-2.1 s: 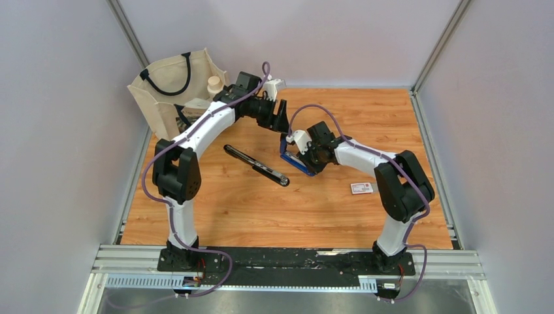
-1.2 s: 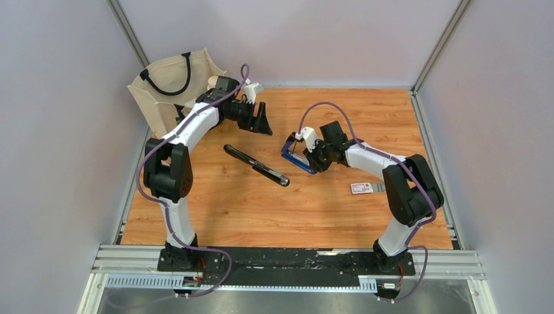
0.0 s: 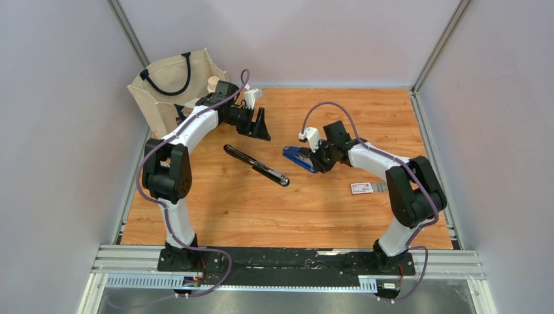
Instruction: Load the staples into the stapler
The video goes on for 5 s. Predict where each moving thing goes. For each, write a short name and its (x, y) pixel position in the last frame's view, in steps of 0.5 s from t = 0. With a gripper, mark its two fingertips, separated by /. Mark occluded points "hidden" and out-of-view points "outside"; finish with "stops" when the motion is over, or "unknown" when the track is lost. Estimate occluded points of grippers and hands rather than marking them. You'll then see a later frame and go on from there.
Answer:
robot's left gripper: (260, 137)/(271, 139) (259, 137)/(270, 140) (232, 138)/(245, 141) (216, 147)/(230, 146) (216, 146)/(229, 146) (215, 145)/(229, 144) (216, 145)/(229, 144) (216, 145)/(229, 144) (218, 150)/(231, 149) (213, 134)/(228, 137) (221, 155)/(236, 158)
robot's right gripper: (315, 168)/(317, 165) (319, 171)/(323, 165) (301, 168)/(305, 159) (281, 180)/(285, 171) (281, 177)/(282, 174) stops

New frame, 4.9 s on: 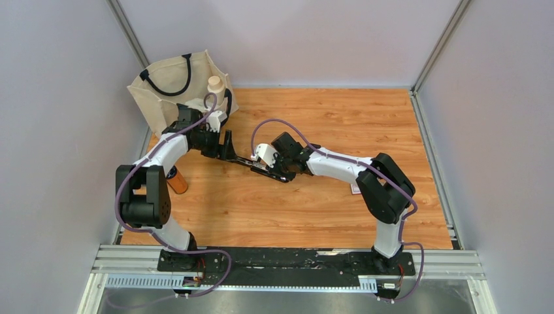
black stapler: (255, 167) (255, 167) (256, 167) (256, 167) (257, 168) (260, 168) (263, 165) stops
robot's left gripper: (222, 155)/(237, 158) (217, 155)/(233, 159) (220, 159)/(236, 163) (219, 158)/(236, 162) (221, 158)/(238, 162) (224, 155)/(240, 160) (230, 144)/(246, 149) (247, 144)/(260, 149) (236, 132)/(251, 139) (232, 143)/(248, 147) (243, 141)/(257, 145)

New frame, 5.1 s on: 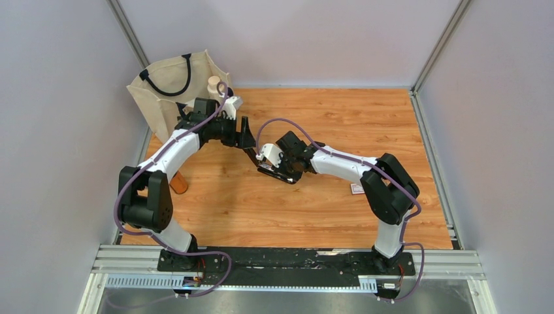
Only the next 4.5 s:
robot's left gripper: (245, 142)/(258, 145) (252, 141)/(263, 143) (249, 136)/(259, 136) (236, 130)/(246, 130) (233, 130)/(243, 130) (233, 132)/(243, 132) (233, 133)/(243, 133) (232, 133)/(243, 134) (207, 136)/(223, 141) (174, 150)/(200, 158)
robot's right gripper: (289, 177)/(290, 175) (289, 177)/(290, 175) (288, 177)/(289, 175) (286, 176)/(287, 174) (284, 174)/(285, 172) (284, 174)/(285, 172) (286, 176)/(287, 174) (286, 174)/(287, 172) (305, 164)/(320, 142) (360, 138)/(392, 128)

